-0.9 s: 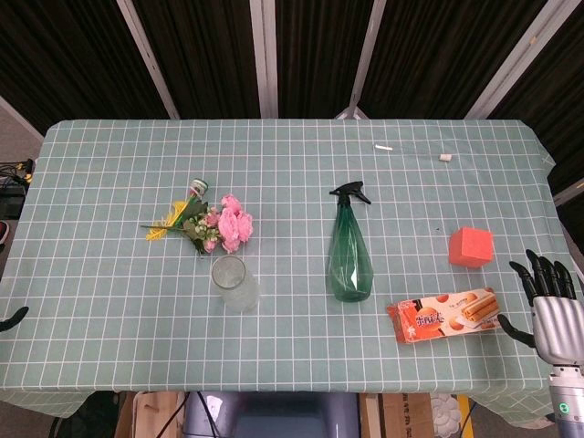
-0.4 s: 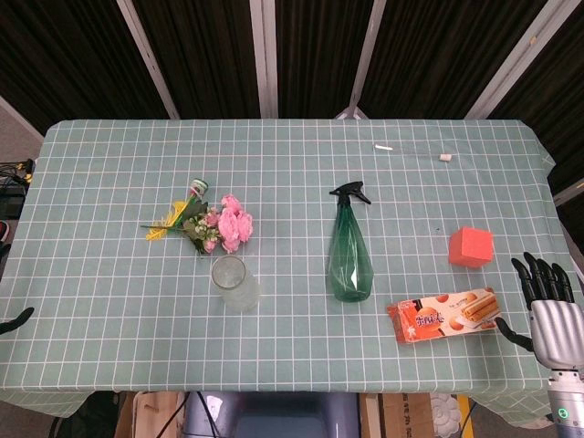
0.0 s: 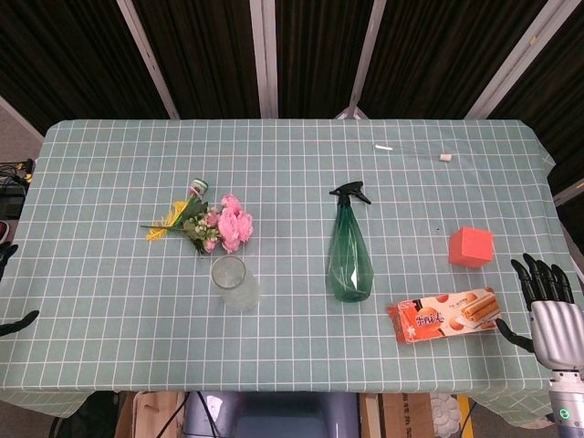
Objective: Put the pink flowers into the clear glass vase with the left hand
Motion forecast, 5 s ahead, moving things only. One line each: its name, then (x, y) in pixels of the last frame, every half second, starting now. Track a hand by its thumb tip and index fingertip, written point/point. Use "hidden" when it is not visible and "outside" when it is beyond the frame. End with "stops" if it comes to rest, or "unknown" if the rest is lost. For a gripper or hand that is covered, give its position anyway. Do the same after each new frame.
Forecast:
pink flower bouquet: (215, 225) (215, 225) (215, 225) (215, 225) (215, 225) (217, 225) (221, 222) (216, 219) (209, 206) (175, 183) (159, 191)
left robot hand: (37, 312)/(16, 245) (69, 281)/(67, 214) (124, 255)/(135, 194) (174, 254)/(190, 197) (195, 253)/(212, 196) (206, 253)/(221, 198) (212, 248)/(228, 205) (209, 243)/(224, 205) (203, 232)/(210, 192) (177, 215)/(179, 188) (180, 229)/(172, 200)

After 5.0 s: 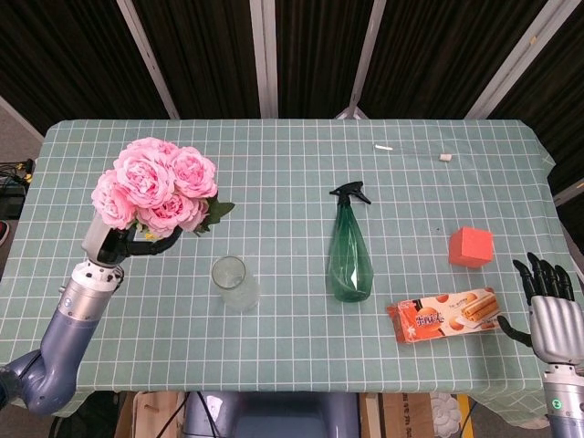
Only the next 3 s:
pink flower bouquet: (159, 191) (206, 223) (222, 229) (229, 245) (228, 248) stops
left robot hand: (180, 229)/(172, 200) (218, 264)/(213, 233) (226, 267)/(223, 241) (226, 278)/(223, 247) (193, 289)/(196, 227) (136, 292)/(137, 216) (79, 287)/(74, 219)

